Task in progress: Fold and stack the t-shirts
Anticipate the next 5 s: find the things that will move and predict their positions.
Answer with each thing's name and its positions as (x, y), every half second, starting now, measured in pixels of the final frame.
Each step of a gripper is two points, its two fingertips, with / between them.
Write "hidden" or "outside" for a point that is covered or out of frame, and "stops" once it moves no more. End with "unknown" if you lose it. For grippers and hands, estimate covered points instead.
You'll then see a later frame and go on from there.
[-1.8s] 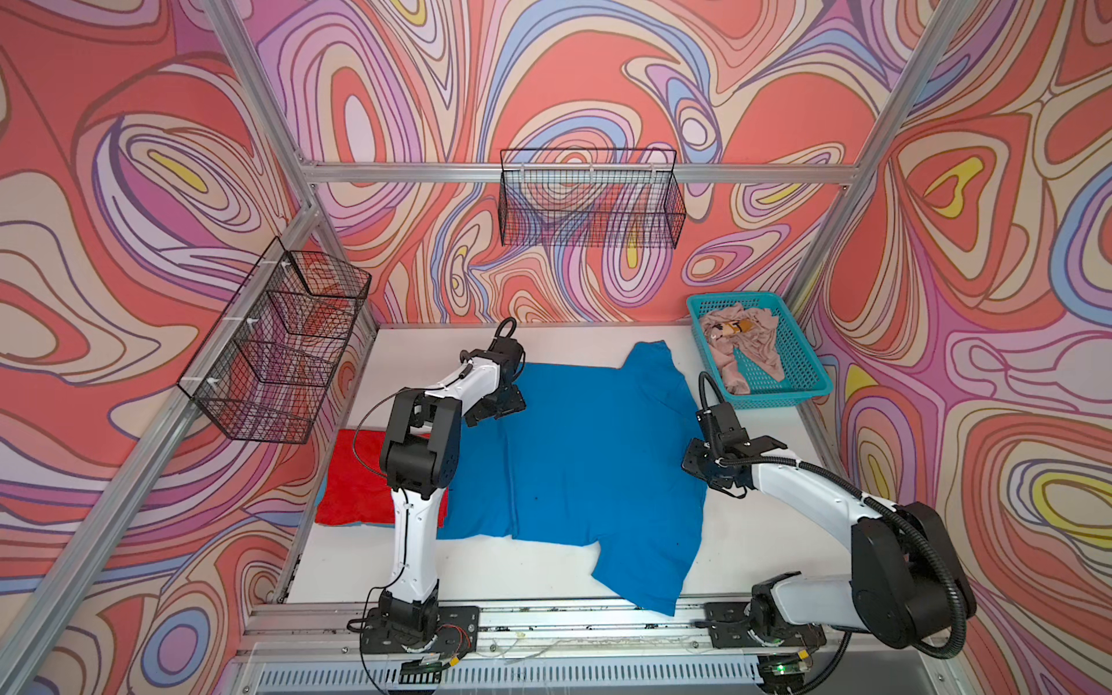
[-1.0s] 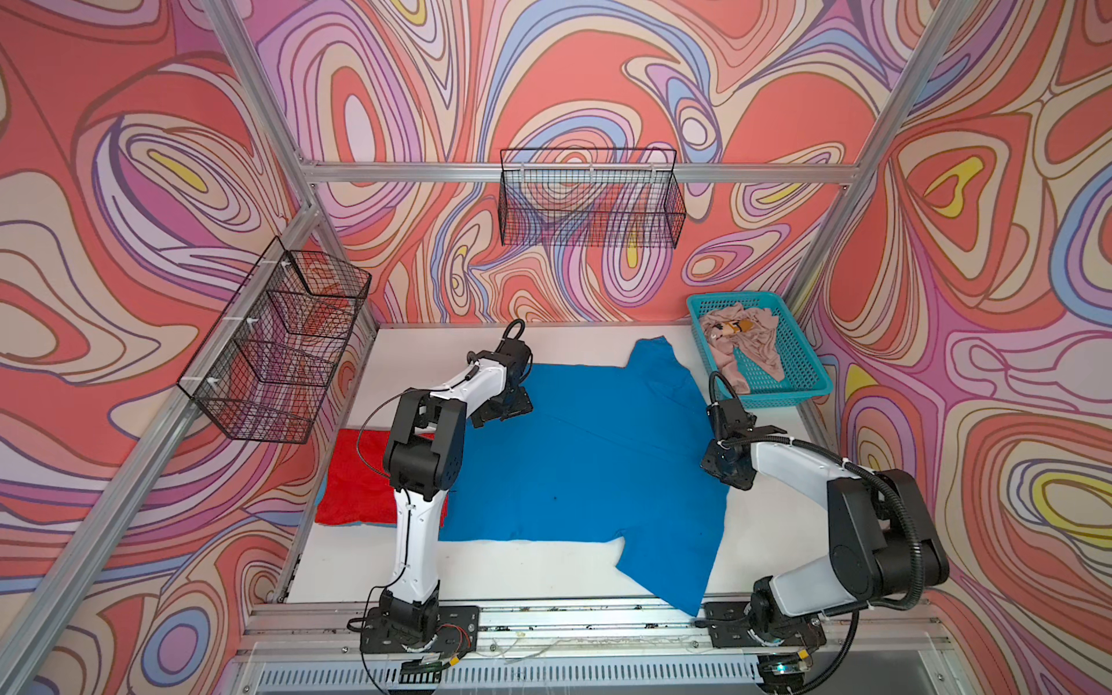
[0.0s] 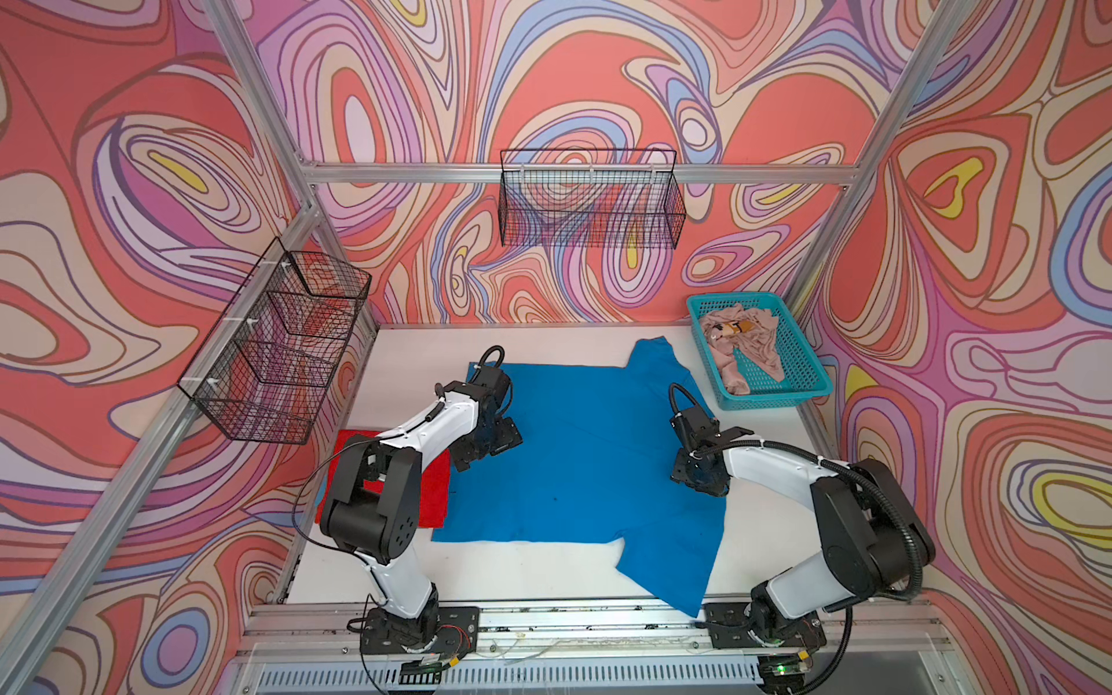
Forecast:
robot's left gripper: (471, 464)/(510, 446) (485, 490)/(523, 471) (485, 501)/(524, 481) (485, 412)/(523, 390) (460, 391)/(495, 377) (470, 373)/(496, 364) (478, 379)/(500, 371) (485, 373)/(496, 369) stops
robot's right gripper: (680, 475)/(703, 483) (700, 473)/(722, 484) (707, 485)/(731, 495) (685, 386)/(714, 396) (660, 357)/(690, 363) (655, 354)/(684, 357) (654, 351)/(682, 353) (654, 351)/(683, 353) (658, 357)/(686, 359) (653, 349)/(682, 352) (658, 349)/(676, 352)

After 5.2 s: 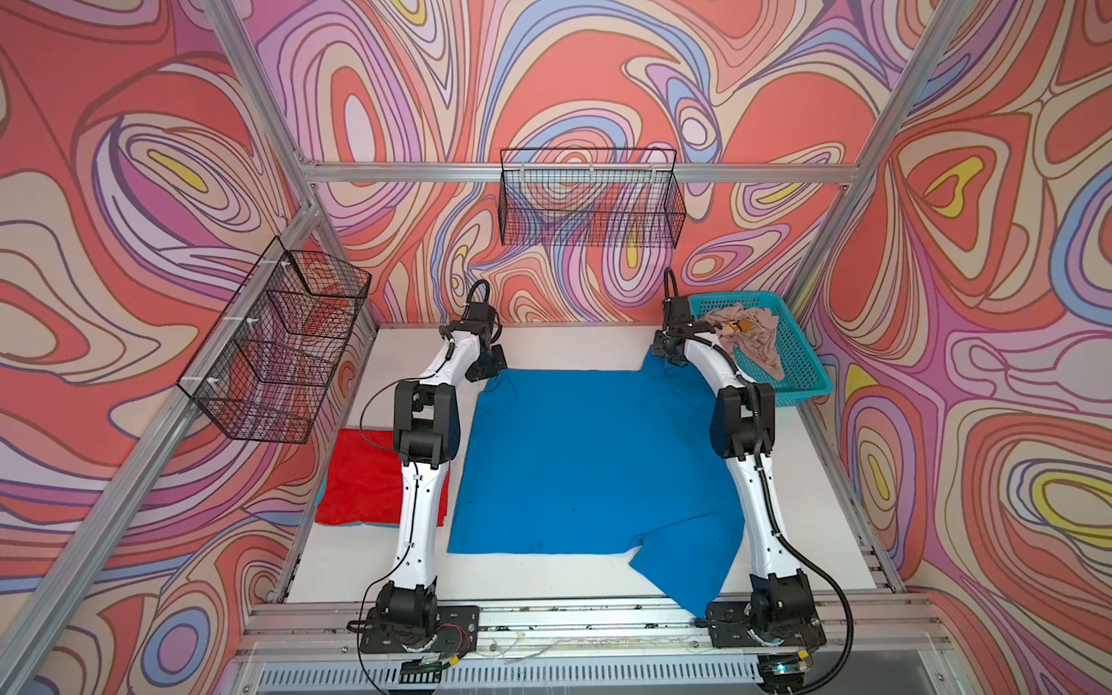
robot's left gripper: (492, 374)/(493, 374) (487, 366)/(488, 366) (486, 370)/(487, 369) (483, 374)/(483, 374) (476, 391)/(477, 391) (472, 398)/(473, 398) (472, 409)/(473, 409) (457, 424)/(475, 411) (454, 434)/(471, 415) (449, 432)/(474, 408) (434, 446)/(471, 418)
robot's right gripper: (662, 349)/(674, 351) (670, 353)/(670, 353) (680, 349)/(680, 349) (688, 353)/(688, 353) (695, 381)/(695, 381) (699, 401)/(699, 401) (702, 422)/(702, 422) (700, 440)/(700, 440) (694, 453)/(708, 455) (682, 418)/(707, 424) (690, 465)/(718, 475)

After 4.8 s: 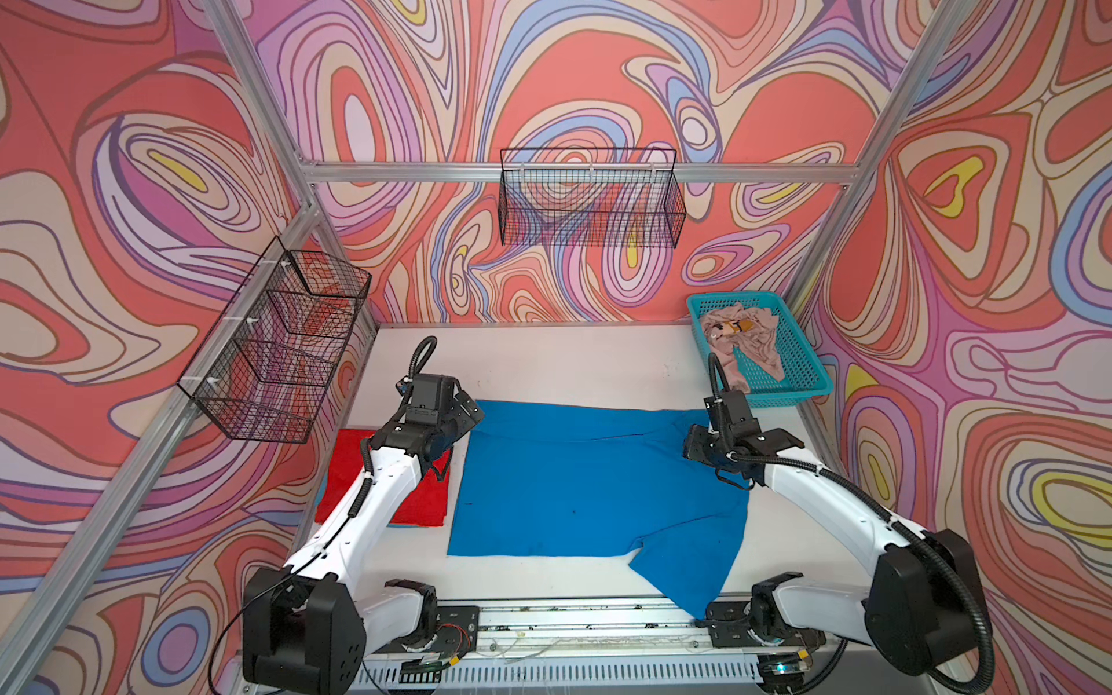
robot's left gripper: (438, 437)/(472, 408) (422, 456)/(463, 431) (419, 467)/(462, 442) (421, 469)/(464, 445) stops
robot's right gripper: (685, 444)/(710, 452) (688, 460)/(719, 474) (657, 415)/(682, 419) (661, 424)/(671, 425) (669, 433)/(669, 433) (663, 458)/(664, 458) (657, 474)/(674, 479) (674, 423)/(699, 427) (670, 461)/(691, 464) (662, 481)/(684, 485) (661, 467)/(668, 468)

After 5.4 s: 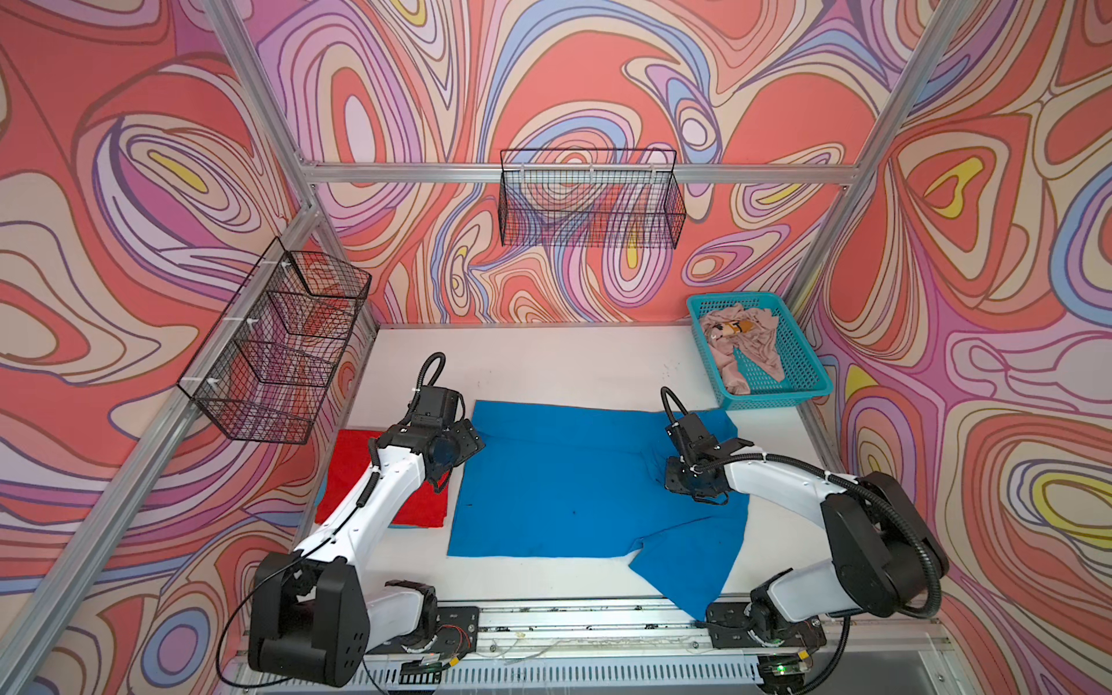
robot's left gripper: (444, 463)/(475, 440) (463, 449)/(486, 429) (487, 462)/(513, 443) (491, 443)/(517, 426) (484, 450)/(511, 431) (479, 465)/(507, 446) (478, 479)/(505, 457) (471, 488)/(501, 464) (458, 475)/(492, 448) (443, 509)/(478, 481) (440, 537)/(467, 516)
robot's right gripper: (675, 482)/(682, 483) (668, 446)/(683, 450) (682, 451)/(698, 456) (676, 433)/(692, 438) (673, 449)/(690, 454) (676, 448)/(694, 453) (672, 441)/(691, 445) (672, 432)/(692, 437) (668, 467)/(684, 470) (678, 462)/(707, 471) (685, 492)/(716, 504)

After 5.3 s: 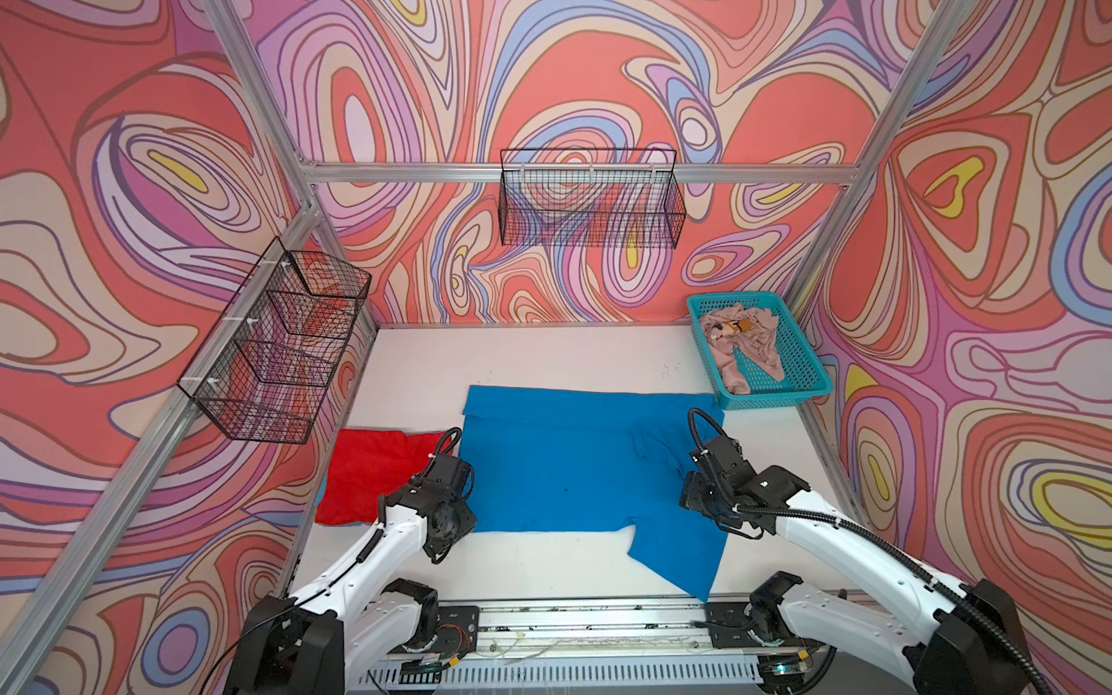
robot's left gripper: (448, 537)/(462, 526) (445, 530)/(461, 518) (444, 530)/(453, 523) (452, 524)/(453, 523) (459, 504)/(460, 503) (458, 510)/(459, 509) (441, 517)/(448, 512) (437, 533)/(460, 515) (443, 533)/(456, 524) (460, 516)/(461, 515) (464, 499)/(465, 499)
robot's right gripper: (683, 494)/(713, 506) (682, 495)/(712, 507) (685, 498)/(716, 510) (683, 514)/(716, 526) (666, 556)/(699, 558) (650, 571)/(683, 568) (647, 569)/(681, 565) (650, 570)/(687, 566) (653, 573)/(690, 568) stops

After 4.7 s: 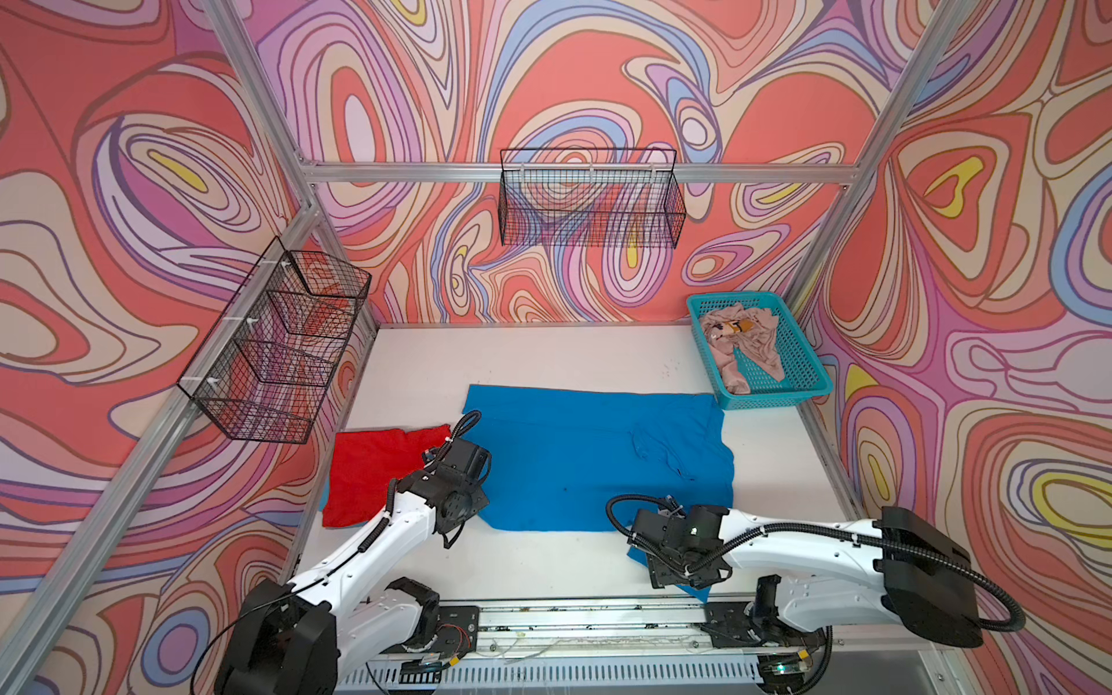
blue t-shirt: (606, 469) (607, 467) (608, 465) (605, 457) (599, 443) (596, 438) stops
robot's left gripper: (465, 505)/(465, 505) (464, 495)/(464, 494) (461, 491)/(462, 491) (459, 478)/(460, 477) (458, 461)/(458, 460) (460, 451)/(461, 450) (467, 442)/(468, 442) (468, 440)/(469, 440) (459, 443)/(478, 432) stops
robot's right gripper: (658, 574)/(692, 570) (663, 574)/(686, 571) (676, 574)/(676, 574) (674, 528)/(674, 528) (685, 458)/(685, 458) (682, 438)/(682, 438) (681, 430)/(681, 430) (677, 426)/(677, 426) (676, 422)/(676, 422) (669, 414)/(669, 414) (665, 416)/(665, 416)

